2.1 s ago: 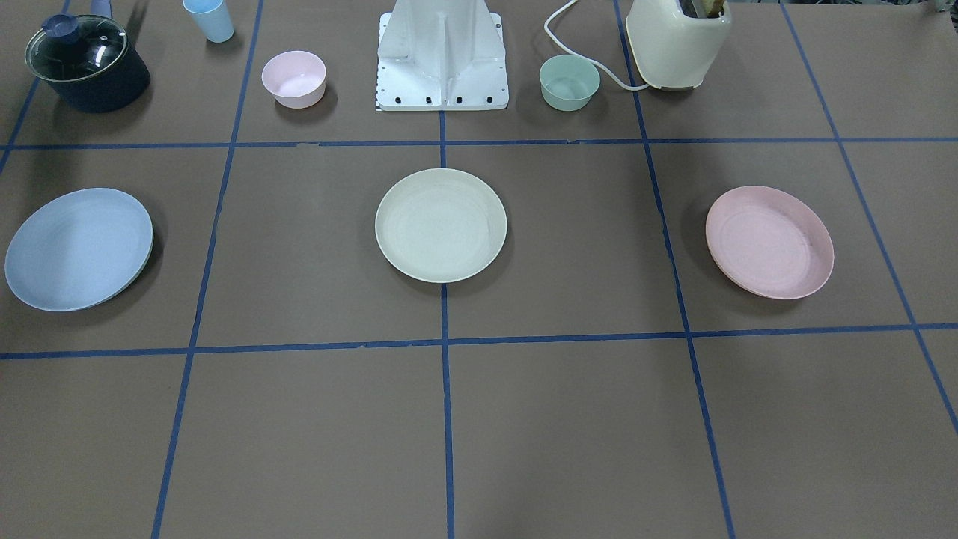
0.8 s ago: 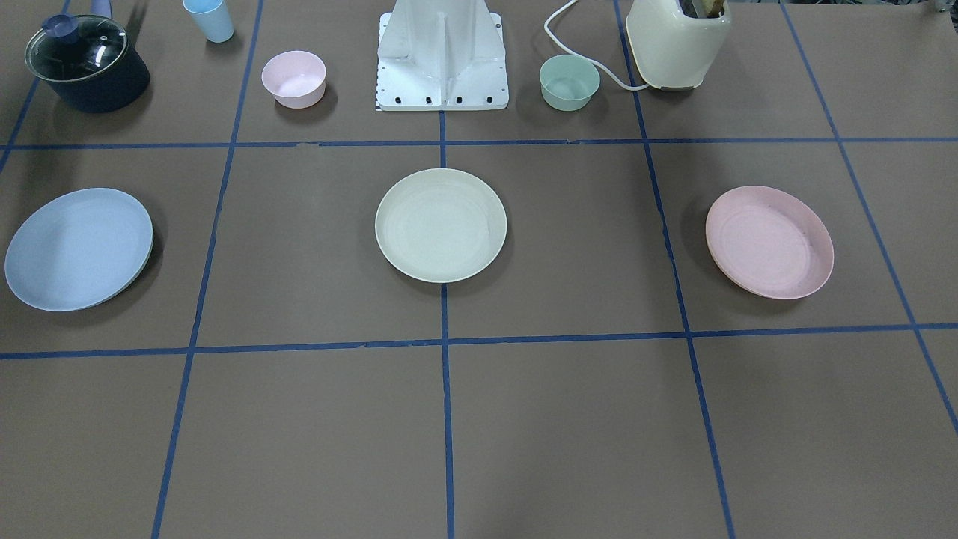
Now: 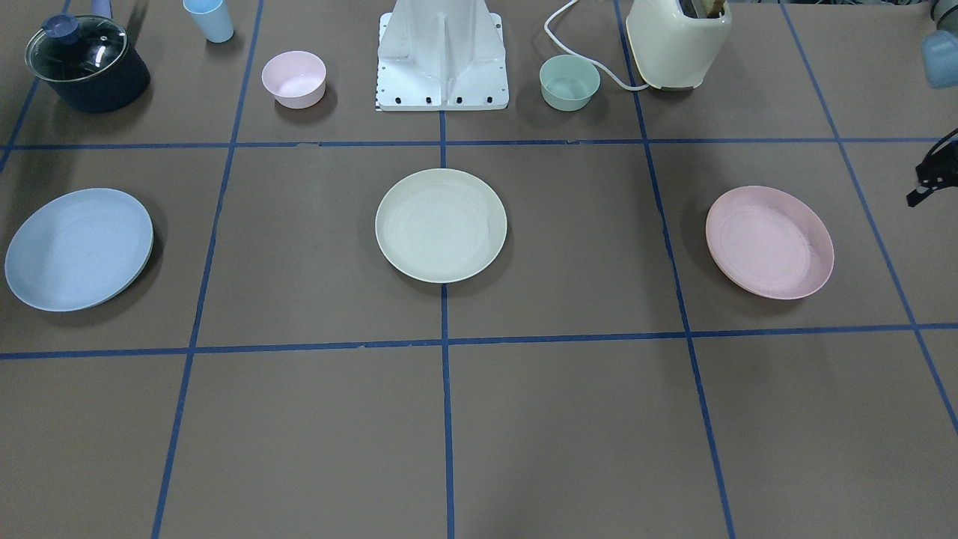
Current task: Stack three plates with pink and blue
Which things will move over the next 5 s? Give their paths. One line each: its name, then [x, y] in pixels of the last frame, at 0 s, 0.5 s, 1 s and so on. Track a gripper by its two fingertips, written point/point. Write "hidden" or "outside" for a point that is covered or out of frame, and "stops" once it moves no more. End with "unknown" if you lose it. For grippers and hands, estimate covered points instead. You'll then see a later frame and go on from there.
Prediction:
pink plate: [769, 243] [769, 243] [769, 243] [769, 243] [769, 243] [753, 242] [723, 242] [659, 234] [533, 214] [493, 213] [452, 212]
robot's left gripper: outside/[910, 204] [916, 238]/[864, 222] [872, 242]/[827, 228] [858, 250]/[816, 235] [842, 255]/[805, 242] [822, 255]/[802, 248] [801, 251]/[798, 249] [733, 243]/[730, 242] [578, 214]/[576, 213] [514, 201]/[512, 200] [505, 208]/[502, 207]

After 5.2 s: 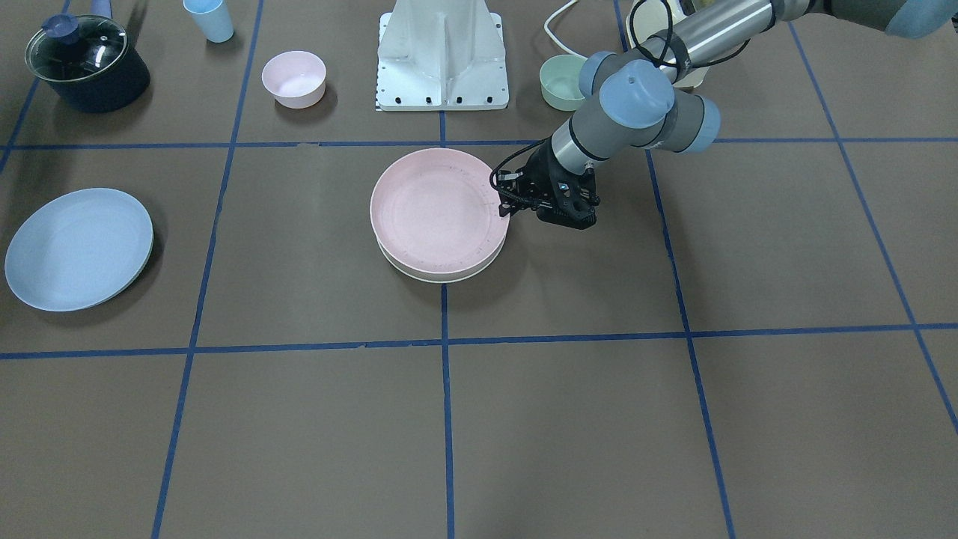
blue plate: [79, 249] [79, 249] [79, 249] [79, 249] [81, 253] [83, 258] [95, 260] [164, 242] [280, 216] [398, 195] [417, 200]
robot's left gripper: [503, 214]/[501, 213] [513, 210]/[484, 203] [544, 203]/[505, 191] [560, 213]/[521, 201] [561, 214]/[522, 203] [561, 215]/[523, 203] [561, 215]/[523, 204] [571, 216]/[533, 203] [614, 225]/[575, 208] [640, 232]/[602, 215] [642, 233]/[603, 216]
robot's right gripper: outside outside outside [5, 244]/outside [21, 257]/outside [29, 263]/outside [26, 269]/[20, 270] [65, 251]/[62, 252] [220, 205]/[217, 205] [360, 177]/[357, 177] [382, 181]/[379, 181]

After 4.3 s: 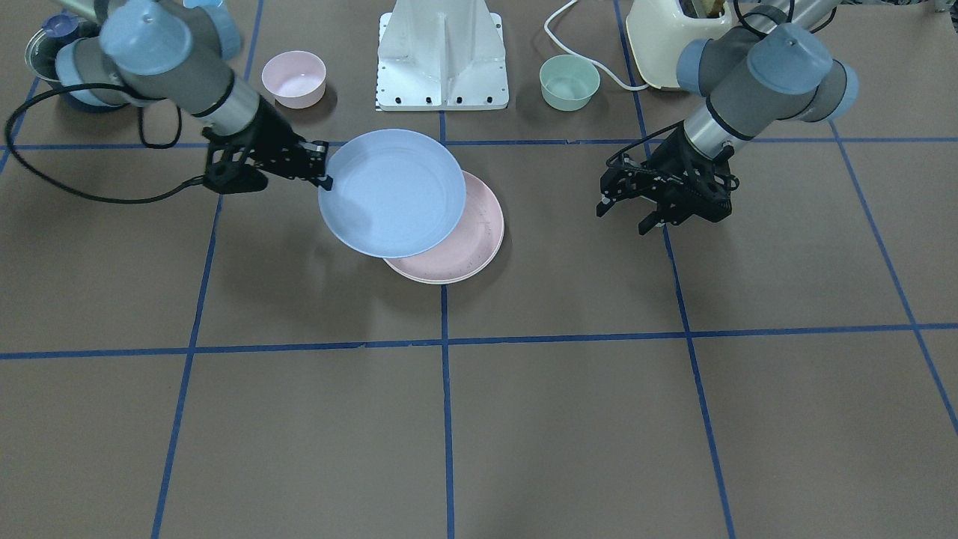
blue plate: [392, 193] [410, 198] [429, 203] [443, 208] [440, 217] stops
robot's left gripper: [637, 231]/[599, 214] [642, 233]/[603, 216] [642, 233]/[603, 216] [643, 233]/[604, 217] [644, 235]/[605, 219] [681, 239]/[641, 222] [806, 235]/[754, 212] [921, 235]/[864, 211] outside/[921, 206] outside outside
robot's right gripper: [329, 182]/[327, 182] [380, 177]/[377, 177] [382, 188]/[380, 188] [378, 192]/[376, 192] [379, 196]/[359, 196] [315, 219]/[268, 215] [155, 242]/[100, 244] outside outside outside outside

